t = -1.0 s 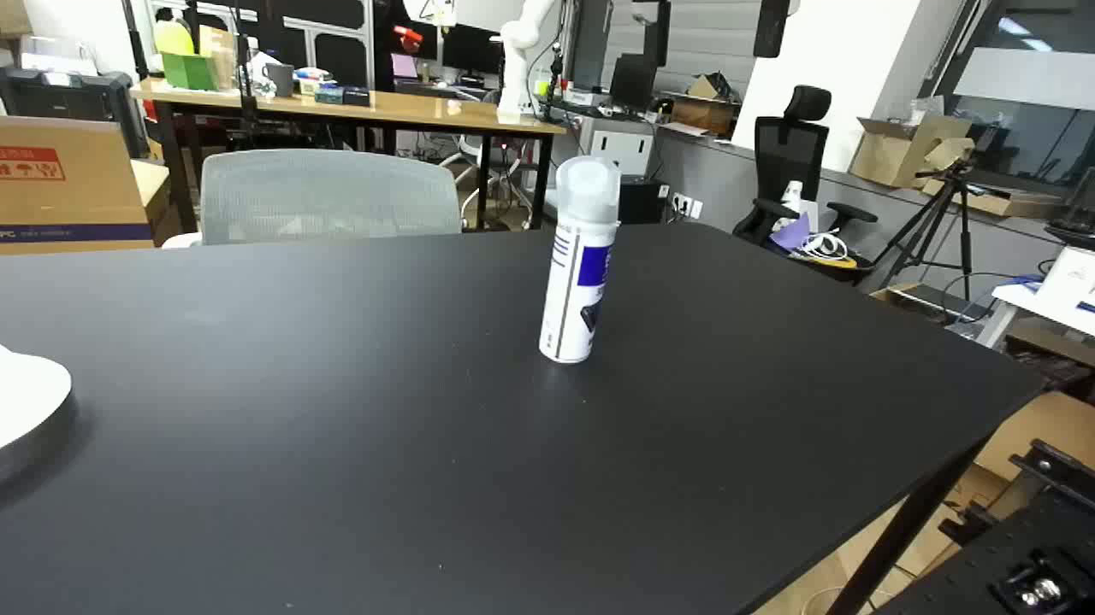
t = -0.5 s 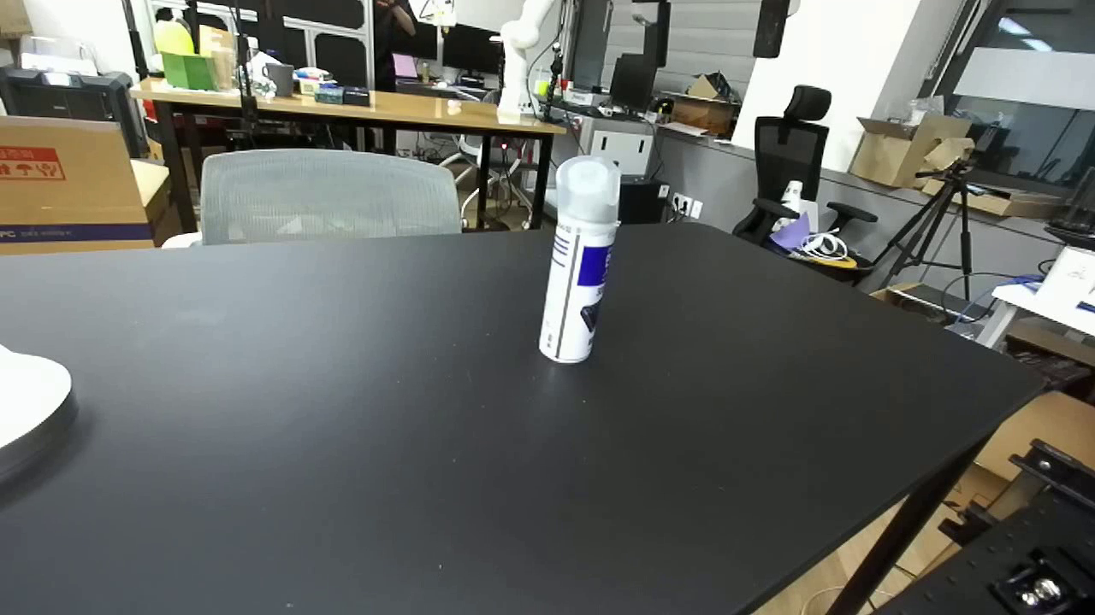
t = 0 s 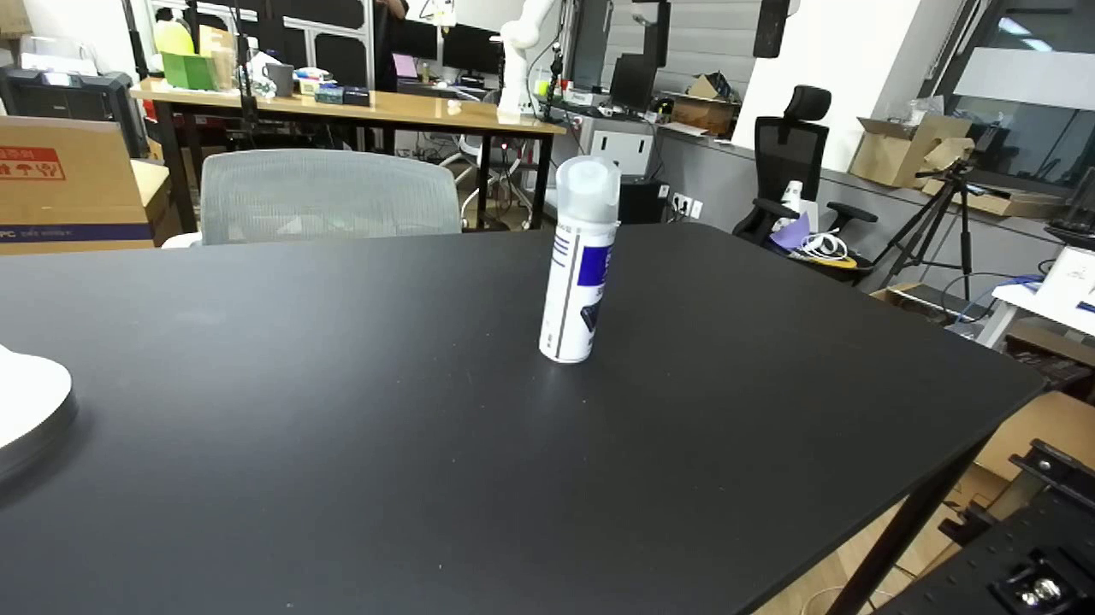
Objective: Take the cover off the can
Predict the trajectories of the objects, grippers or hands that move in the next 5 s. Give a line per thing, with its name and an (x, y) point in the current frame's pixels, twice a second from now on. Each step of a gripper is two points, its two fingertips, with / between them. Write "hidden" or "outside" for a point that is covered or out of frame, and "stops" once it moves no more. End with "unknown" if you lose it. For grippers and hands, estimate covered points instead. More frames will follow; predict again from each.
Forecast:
translucent plastic cap: (589, 190) (589, 190) (589, 190) (589, 190) (589, 190) (589, 190) (589, 190) (589, 189) (589, 188) (582, 172) (592, 125)
gripper: (761, 58)/(659, 66) (753, 59)/(657, 72) (676, 94)/(612, 122) (634, 109)/(583, 142) (624, 128)/(579, 164) (624, 140)/(584, 180) (626, 152)/(589, 193) (616, 161)/(578, 202) (600, 175)/(572, 202) (587, 163)/(555, 187) (612, 110)/(570, 128)

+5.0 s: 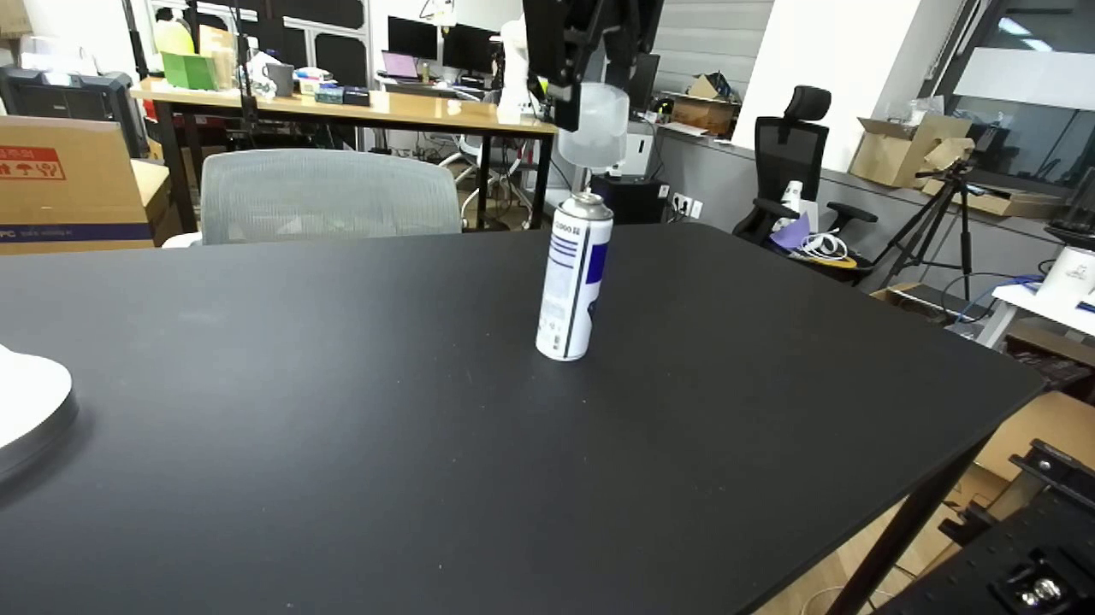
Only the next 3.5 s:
translucent plastic cap: (592, 125) (679, 122) (698, 188) (673, 235) (684, 269) (708, 312) (728, 325) (729, 325)
gripper: (612, 110)/(570, 128) (702, 107)/(652, 121) (720, 180)/(671, 185) (692, 228)/(649, 228) (702, 262)/(664, 264) (726, 308)/(690, 310) (760, 319)/(715, 319) (765, 264)/(711, 265)

